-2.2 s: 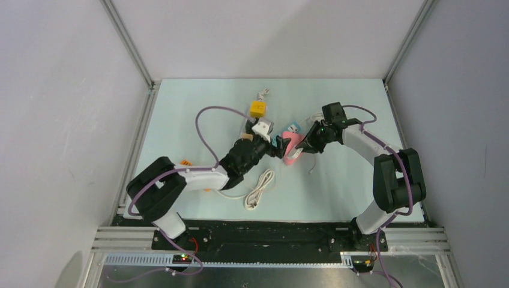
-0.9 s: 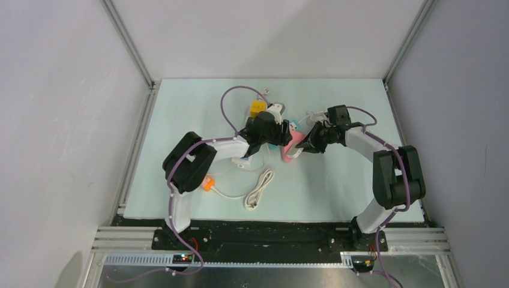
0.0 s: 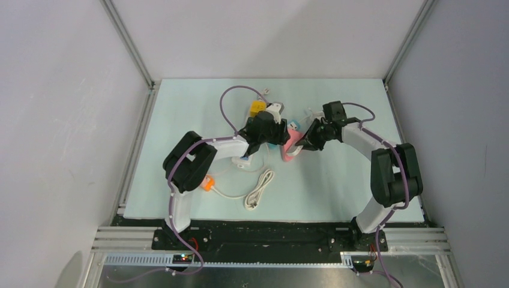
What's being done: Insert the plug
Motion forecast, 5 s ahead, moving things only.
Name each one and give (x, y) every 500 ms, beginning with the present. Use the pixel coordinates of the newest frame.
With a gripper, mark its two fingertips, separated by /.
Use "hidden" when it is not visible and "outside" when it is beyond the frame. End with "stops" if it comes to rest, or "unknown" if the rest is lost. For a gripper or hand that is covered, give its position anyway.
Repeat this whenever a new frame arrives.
white plug adapter: (295, 150) (294, 150) (296, 152) (294, 153) (290, 150) (291, 150) (289, 150) (288, 150) (287, 149) stops
robot's right gripper: (297, 147)/(299, 149) (296, 147)/(298, 148) (295, 147)/(301, 151) (290, 148)/(300, 155) (288, 146)/(294, 152) (290, 149)/(292, 151) (288, 149)/(290, 151) (289, 148)/(291, 151) (289, 148)/(291, 151) (285, 144)/(287, 146) (285, 144)/(289, 149)

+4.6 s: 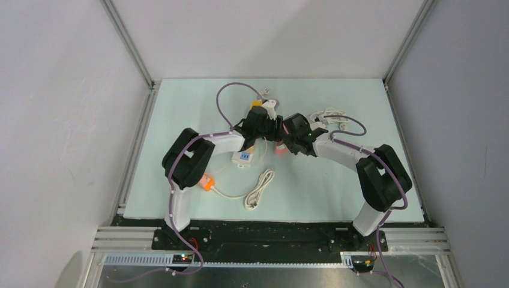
pink triangular power strip: (284, 140) (284, 140) (284, 139) (283, 138) (282, 137) (280, 136) (281, 137) (282, 142) (289, 157) (296, 170) (294, 170)
white plug adapter: (283, 147) (283, 148) (284, 148) (283, 147) (281, 145) (279, 144) (280, 145) (282, 150) (289, 165) (296, 178) (293, 178)
teal power strip: (280, 130) (279, 130) (279, 130) (278, 129) (277, 127) (277, 126) (276, 127) (276, 132) (283, 146) (288, 158) (288, 156)
robot's left gripper: (277, 132)/(287, 135) (274, 129)/(287, 133) (270, 125)/(283, 129) (255, 115)/(270, 119) (254, 116)/(269, 121) (272, 107)/(286, 111) (276, 114)/(290, 114) (275, 125)/(288, 126) (285, 146)/(298, 148) (288, 152)/(299, 153) (291, 149)/(300, 151)
robot's right gripper: (285, 143)/(287, 145) (285, 144)/(289, 149) (282, 142)/(288, 148) (283, 144)/(285, 146) (279, 140)/(281, 142) (279, 140)/(281, 142) (279, 140)/(281, 142) (282, 146)/(284, 148) (295, 169)/(298, 171) (296, 177)/(298, 179) (291, 176)/(292, 178)

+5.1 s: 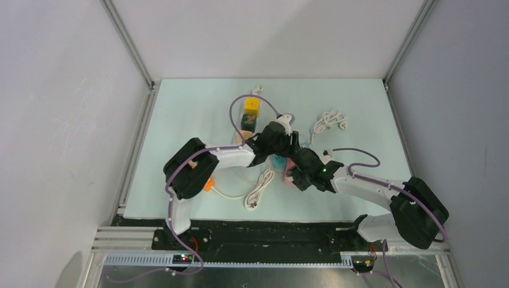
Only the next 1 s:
pink triangular power strip: (293, 170) (301, 171) (304, 169)
white plug adapter: (293, 178) (303, 177) (304, 177)
robot's left gripper: (291, 149)/(302, 152) (286, 150)/(304, 156) (276, 136)/(296, 141)
robot's right gripper: (289, 172)/(295, 181) (300, 163)/(314, 180) (324, 163)/(339, 180)

